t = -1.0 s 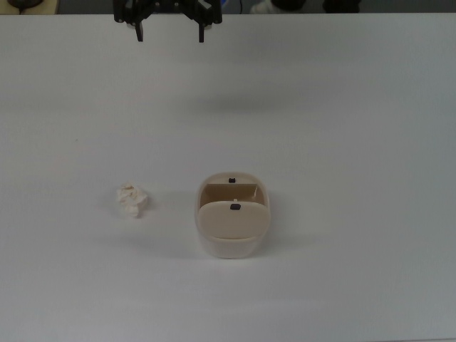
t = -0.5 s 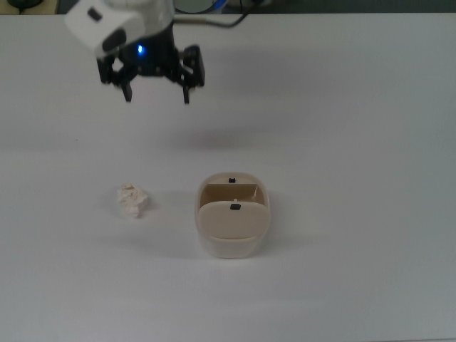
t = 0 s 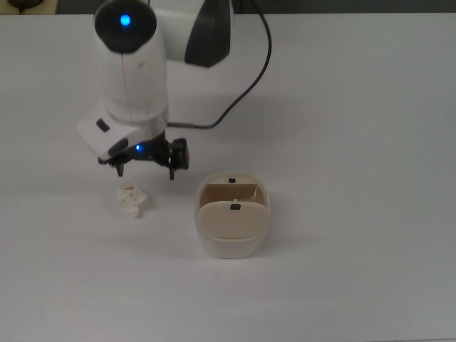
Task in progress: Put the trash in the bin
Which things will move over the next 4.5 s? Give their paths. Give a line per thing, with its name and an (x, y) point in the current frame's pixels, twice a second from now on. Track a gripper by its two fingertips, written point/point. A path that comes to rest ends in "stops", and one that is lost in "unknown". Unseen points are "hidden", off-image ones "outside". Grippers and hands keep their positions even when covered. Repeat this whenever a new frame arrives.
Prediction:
crumpled white paper: (132, 199) (132, 199) (132, 199) (130, 196) (145, 178) (214, 160) (234, 180) hidden hidden hidden
gripper: (124, 170)/(171, 173) (114, 193)/(158, 198) (109, 195)/(152, 200) (120, 203)/(142, 205) (131, 180)/(150, 181) (209, 170)/(229, 168) (217, 193)/(250, 191) (210, 190)/(261, 186) (158, 143)/(210, 145) (139, 100)/(192, 104)

